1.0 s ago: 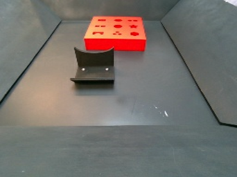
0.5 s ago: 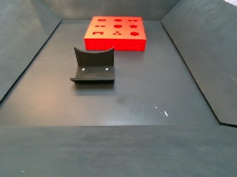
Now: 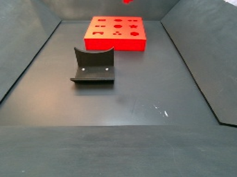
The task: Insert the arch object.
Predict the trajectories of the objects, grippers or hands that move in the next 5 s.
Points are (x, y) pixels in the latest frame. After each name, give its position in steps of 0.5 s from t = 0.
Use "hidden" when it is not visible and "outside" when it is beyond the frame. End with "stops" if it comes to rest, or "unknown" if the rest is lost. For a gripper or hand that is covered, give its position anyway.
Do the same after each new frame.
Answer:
red arch peg: (128, 1) (125, 6) (122, 8) (113, 8) (103, 11) (98, 12) (98, 13) (98, 13) (97, 14) (96, 16) (95, 17)

